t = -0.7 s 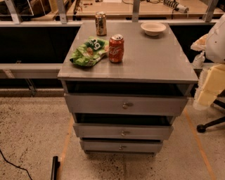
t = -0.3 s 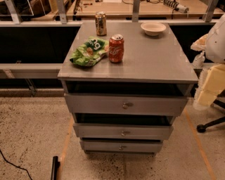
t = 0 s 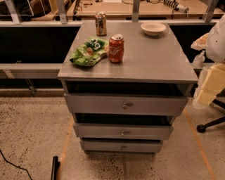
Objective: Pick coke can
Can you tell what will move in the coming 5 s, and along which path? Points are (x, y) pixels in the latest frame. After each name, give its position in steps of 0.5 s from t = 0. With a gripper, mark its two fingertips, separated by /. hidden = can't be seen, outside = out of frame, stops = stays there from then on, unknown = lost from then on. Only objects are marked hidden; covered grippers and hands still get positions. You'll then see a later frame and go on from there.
red coke can: (116, 49) (116, 49) (116, 49) (116, 49) (116, 49) (116, 49) (116, 49) (117, 48) (118, 48) (121, 43) (128, 28)
robot gripper with yellow fingers: (198, 106)/(192, 46) (179, 92)/(183, 42) (166, 82)/(175, 39) (156, 75)/(167, 38) (146, 72)/(157, 37) (134, 68)/(145, 36) (120, 64)/(130, 34) (117, 60)/(126, 36) (115, 55)/(121, 39) (115, 48)/(121, 36) (121, 35)/(128, 22)

